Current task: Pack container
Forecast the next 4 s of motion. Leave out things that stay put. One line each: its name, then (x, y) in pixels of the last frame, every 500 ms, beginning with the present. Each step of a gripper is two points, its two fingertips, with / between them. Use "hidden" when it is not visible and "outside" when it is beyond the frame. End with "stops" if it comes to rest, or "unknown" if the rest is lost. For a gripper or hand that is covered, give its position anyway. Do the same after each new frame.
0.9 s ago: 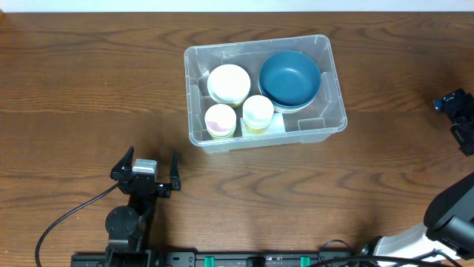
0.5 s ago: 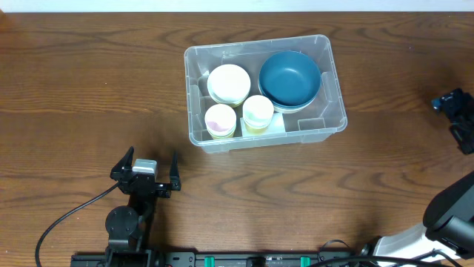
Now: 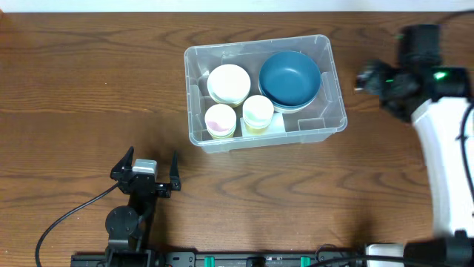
robot's right gripper: (356, 80)/(391, 102) (331, 55)/(375, 69) (369, 80)/(417, 82) (357, 125)/(403, 121) (350, 140)/(393, 136) (339, 150)/(378, 146) stops

